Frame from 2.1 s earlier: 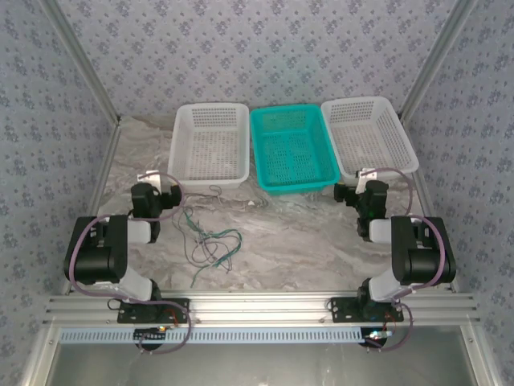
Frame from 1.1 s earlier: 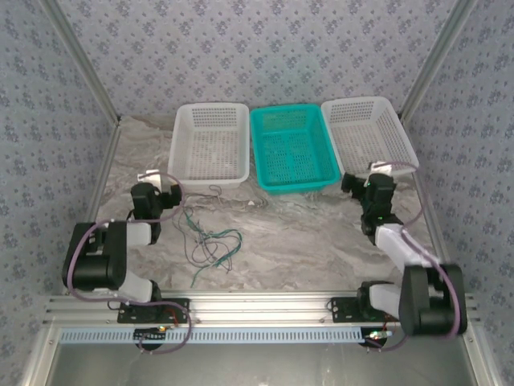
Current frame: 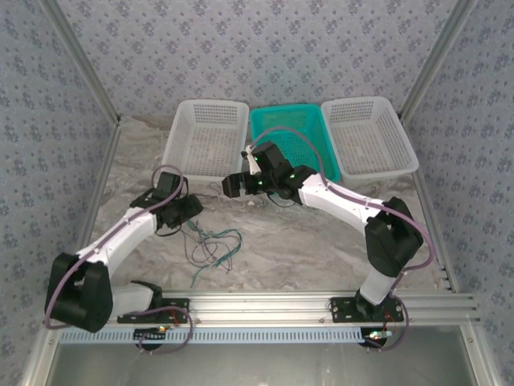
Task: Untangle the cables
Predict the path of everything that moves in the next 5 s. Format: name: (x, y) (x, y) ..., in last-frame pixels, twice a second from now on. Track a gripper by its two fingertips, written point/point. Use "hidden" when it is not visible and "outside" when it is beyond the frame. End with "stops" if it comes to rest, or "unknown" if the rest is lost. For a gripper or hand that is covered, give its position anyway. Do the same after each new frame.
green cable: (215, 239) (222, 241) (231, 224) (223, 213) (218, 201) (224, 201) (214, 191) (203, 181) (203, 176) (219, 180) (219, 178)
green cable: (217, 244) (222, 246) (232, 229) (223, 223) (214, 217) (222, 217) (213, 205) (203, 193) (202, 188) (214, 194) (214, 191)
black cable: (209, 245) (214, 244) (226, 230) (224, 222) (222, 222) (230, 227) (227, 229) (224, 232) (222, 235) stops
black cable: (195, 229) (202, 232) (209, 224) (201, 217) (199, 208) (203, 209) (194, 217) (185, 224) (180, 228) stops
white cable: (210, 211) (214, 211) (220, 211) (217, 209) (210, 208) (218, 209) (210, 205) (202, 200) (201, 199) (211, 203) (213, 201)
robot's left gripper: (182, 217)/(196, 207) (193, 213)/(193, 213) (210, 188)/(210, 188) (206, 169)/(206, 169) (206, 157)/(206, 157) (208, 156)/(208, 156) (189, 154)/(189, 154) (162, 148)/(162, 148) (183, 137)/(183, 137) (200, 140)/(200, 140) (182, 144)/(197, 143)
robot's right gripper: (226, 186)/(251, 182) (223, 187)/(247, 181) (210, 188)/(223, 180) (216, 192)/(224, 187) (221, 200)/(234, 190) (209, 195)/(217, 183) (205, 193)/(206, 192) (222, 215)/(225, 212) (232, 197)/(243, 186) (210, 159)/(216, 152) (210, 157)/(211, 157)

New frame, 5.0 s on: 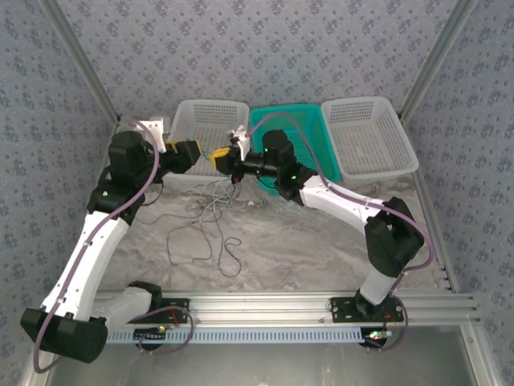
green cable: (219, 178) (225, 168) (225, 166) (223, 165) (222, 164) (212, 165) (233, 182) (276, 195) (258, 188) (265, 184) (272, 179)
green cable: (214, 191) (221, 187) (221, 186) (220, 184) (219, 183) (185, 194) (187, 201) (252, 210) (239, 213) (231, 211) (222, 209)
black cable: (223, 238) (226, 236) (227, 236) (227, 236) (227, 236) (215, 240) (209, 240) (236, 236) (233, 240) (229, 239) (225, 239)
black cable: (184, 228) (193, 225) (193, 225) (193, 225) (193, 225) (170, 226) (168, 223) (206, 211) (210, 210) stops
white cable: (213, 201) (221, 198) (221, 196) (220, 195) (219, 195) (189, 200) (190, 205) (249, 209) (244, 210) (237, 207) (230, 204)
robot's left gripper: (183, 144)/(197, 143) (180, 186)/(186, 177) (186, 178)/(188, 173) (187, 184)/(189, 179) (190, 181)/(190, 180) (161, 180)/(161, 180) (134, 195)/(134, 195) (147, 195)/(147, 193) (221, 202)/(231, 202) (241, 216)/(252, 221) (237, 214)/(237, 214)
robot's right gripper: (210, 157)/(211, 157) (217, 149)/(217, 148) (218, 146)/(218, 146) (217, 144)/(217, 144) (215, 145)/(215, 145) (239, 147)/(239, 147) (299, 167)/(299, 167) (309, 174)/(309, 174) (277, 170)/(278, 170) (273, 164)/(274, 164) (305, 150)/(305, 150)

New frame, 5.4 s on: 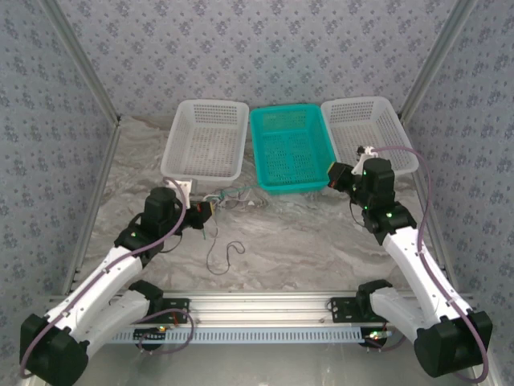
green cable: (277, 175) (297, 179) (305, 157) (295, 109) (338, 103) (359, 110) (363, 145) (365, 151) stops
green cable: (215, 207) (189, 212) (185, 214) (191, 215) (207, 215) (212, 214) (215, 213) (218, 212) (220, 211) (223, 207) (226, 203)
black cable: (222, 239) (214, 231) (213, 231) (214, 231) (217, 231) stops
black cable: (210, 205) (203, 198) (200, 198) (203, 198) (217, 198) (222, 199) (223, 198) stops
white cable: (225, 201) (211, 201) (209, 202) (213, 201) (226, 203) (230, 203) (231, 202) stops
robot's left gripper: (210, 205)/(210, 205) (185, 215)/(185, 215) (186, 221)/(186, 221) (192, 219)/(192, 219) (213, 216)/(214, 216) (215, 213)/(215, 213) (217, 212)/(217, 212) (221, 212)/(221, 212) (224, 211)/(224, 211) (223, 205)/(223, 205) (211, 198)/(222, 200)
robot's right gripper: (334, 165)/(335, 165) (374, 172)/(375, 172) (357, 154)/(358, 154) (364, 93)/(364, 93) (432, 102)/(433, 103) (415, 140)/(415, 141) (408, 156)/(418, 174) (337, 110)/(357, 120) (240, 194)/(251, 182) (232, 199)/(233, 197) (237, 196)/(238, 195)

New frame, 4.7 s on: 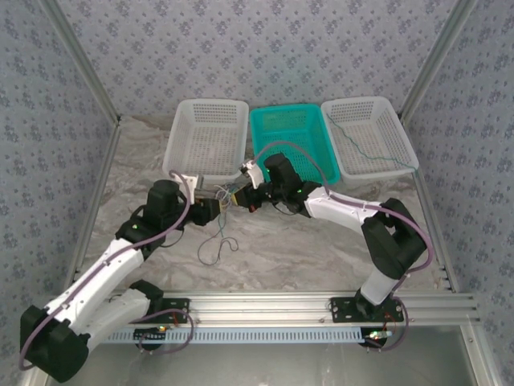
green cable: (225, 206) (227, 202) (229, 198) (225, 187) (198, 152) (186, 128) (217, 133) (232, 139) (240, 145) (321, 68) (369, 151)
black cable: (219, 231) (220, 230) (220, 229) (221, 226) (213, 223) (209, 221) stops
black cable: (226, 197) (227, 197) (228, 197) (229, 198) (224, 200) (222, 205) (224, 210) stops
white cable: (231, 198) (232, 198) (233, 199) (238, 200) (241, 204) (243, 209) (245, 203) stops
robot's left gripper: (211, 202)/(220, 203) (219, 214)/(229, 216) (225, 218)/(231, 219) (217, 206)/(217, 206) (186, 172)/(186, 172) (169, 150)/(169, 150) (198, 153)/(198, 153) (223, 160)/(223, 160) (228, 159)/(228, 159) (214, 149)/(234, 162) (213, 152)/(234, 164)
robot's right gripper: (233, 197)/(234, 196) (238, 194)/(238, 194) (237, 190)/(237, 190) (242, 190)/(243, 190) (246, 203)/(247, 202) (249, 231)/(258, 227) (251, 190)/(273, 167) (241, 159)/(259, 132) (253, 140)/(254, 139) (344, 86)/(345, 86) (382, 115)/(397, 122)

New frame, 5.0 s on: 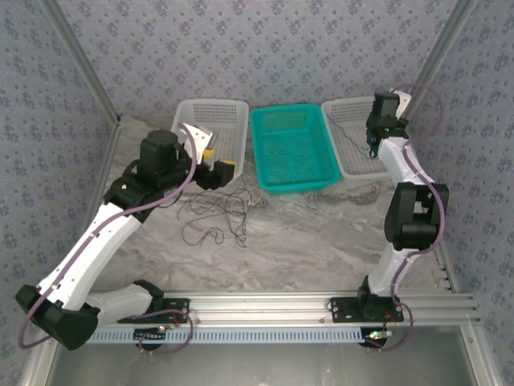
green cable: (369, 151) (373, 162) (365, 171) (359, 175) stops
black cable: (209, 221) (209, 221) (209, 221) (209, 221) (210, 220) (213, 219) (216, 217) (219, 214) (222, 211) (226, 213) (227, 220)
robot's left gripper: (213, 152)/(234, 164) (213, 174)/(233, 179) (200, 212)/(219, 206) (177, 231)/(191, 219) (183, 233)/(195, 224) (189, 231)/(189, 231) (192, 201)/(192, 201) (207, 191)/(207, 191) (206, 188)/(206, 188) (206, 185)/(208, 184) (181, 186)/(194, 179)
robot's right gripper: (381, 115)/(398, 122) (368, 96)/(396, 110) (274, 119)/(298, 117) (246, 166)/(267, 160) (243, 164)/(264, 158) (239, 167)/(260, 160) (214, 210)/(227, 190) (207, 204)/(214, 187) (213, 209)/(219, 193) (203, 199)/(203, 199) (214, 191)/(214, 190)

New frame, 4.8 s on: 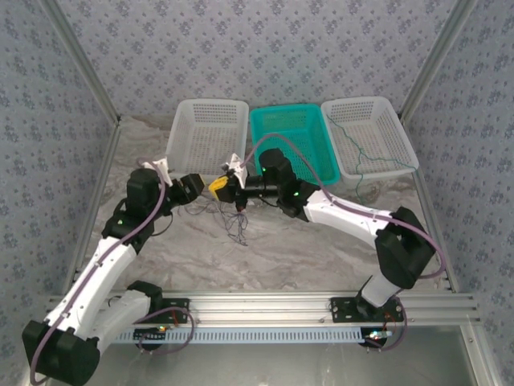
black cable: (229, 216) (224, 226) (224, 226) (227, 224) (229, 222) (230, 221) (237, 206) (266, 168) (268, 165) (293, 159) (305, 159)
black cable: (222, 213) (222, 215) (218, 216) (218, 216) (218, 217) (218, 218) (215, 213) (208, 200) (203, 204) (208, 211) (210, 220)
white cable: (243, 203) (243, 203) (243, 203) (243, 203) (243, 203) (243, 203) (237, 202) (223, 194) (228, 197) (254, 198) (264, 203)
robot's left gripper: (189, 182)/(201, 178) (173, 203)/(186, 192) (150, 209)/(163, 195) (151, 208)/(165, 195) (171, 209)/(186, 195) (194, 207)/(205, 195) (186, 201)/(186, 201) (164, 207)/(164, 207) (146, 224)/(146, 224) (130, 234)/(130, 234) (118, 235)/(118, 235)
robot's right gripper: (210, 190)/(210, 189) (206, 211)/(215, 200) (194, 227)/(209, 219) (204, 235)/(205, 235) (217, 197)/(217, 197) (214, 202)/(214, 202) (248, 174)/(248, 174) (322, 130)/(322, 130) (351, 92)/(351, 93) (391, 73)/(391, 73) (411, 68)/(411, 68)

